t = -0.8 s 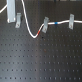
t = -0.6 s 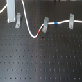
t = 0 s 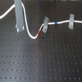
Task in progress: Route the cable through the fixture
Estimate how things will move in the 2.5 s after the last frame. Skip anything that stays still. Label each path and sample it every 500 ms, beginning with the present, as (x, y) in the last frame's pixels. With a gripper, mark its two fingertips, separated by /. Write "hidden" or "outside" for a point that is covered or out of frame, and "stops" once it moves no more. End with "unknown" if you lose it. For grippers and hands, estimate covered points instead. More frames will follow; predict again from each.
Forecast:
white cable: (39, 32) (39, 31) (39, 31) (38, 30) (38, 29) (38, 29)
robot gripper: (18, 6)/(18, 4) (18, 12)/(19, 10) (18, 15)/(18, 13) (16, 14)/(16, 12) (14, 14)/(15, 12) (14, 16)/(15, 13)

